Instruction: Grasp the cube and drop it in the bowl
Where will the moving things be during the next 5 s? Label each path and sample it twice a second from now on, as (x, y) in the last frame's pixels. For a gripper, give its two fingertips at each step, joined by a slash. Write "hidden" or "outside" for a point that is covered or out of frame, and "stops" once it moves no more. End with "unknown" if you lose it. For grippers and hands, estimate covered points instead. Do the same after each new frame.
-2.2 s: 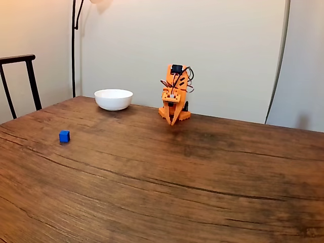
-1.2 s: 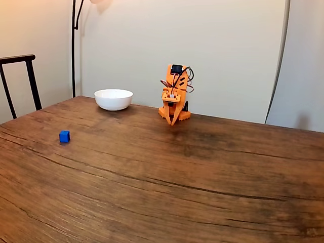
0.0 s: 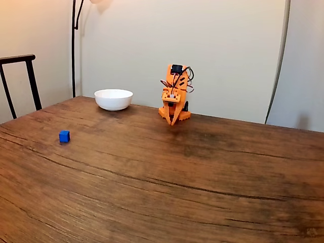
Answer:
gripper: (171, 122)/(171, 122) (171, 122)/(171, 122) (171, 122)/(171, 122) (171, 122)/(171, 122) (172, 122)/(172, 122) (167, 106)/(167, 106) (153, 80)/(153, 80) (137, 67)/(137, 67) (115, 68)/(115, 68) (94, 76)/(94, 76) (68, 87)/(68, 87)

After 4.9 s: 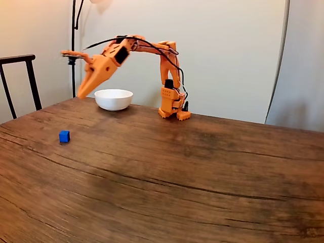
gripper: (72, 86)/(72, 86) (63, 98)/(63, 97) (57, 103)/(49, 98) (50, 131)/(37, 119) (56, 128)/(39, 114) (54, 138)/(38, 123) (53, 138)/(38, 123) (51, 141)/(38, 128) (52, 142)/(39, 129) (52, 145)/(42, 136) (53, 146)/(43, 136)

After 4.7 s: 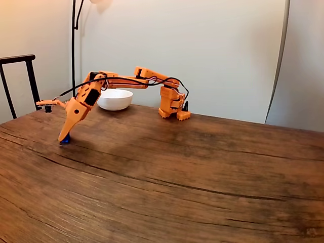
blue cube: (64, 137) (64, 137) (65, 137) (67, 137) (68, 130) (70, 110) (72, 91) (79, 80) (97, 81) (115, 82) (123, 87)
gripper: (53, 146)/(43, 136) (57, 148)/(47, 138) (57, 148)/(52, 143) (58, 148)/(54, 144) (65, 138)/(61, 135) (70, 117)/(67, 114) (63, 85)/(62, 84) (68, 72)/(68, 71) (96, 69)/(96, 68) (115, 71)/(117, 71) (112, 84)/(115, 85)

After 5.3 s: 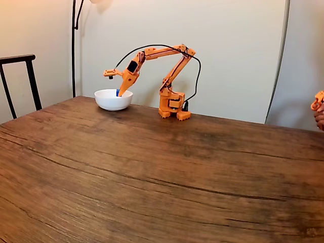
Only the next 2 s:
gripper: (110, 88)/(113, 89) (107, 88)/(115, 90) (104, 77)/(106, 78) (141, 64)/(138, 64) (156, 75)/(156, 75)

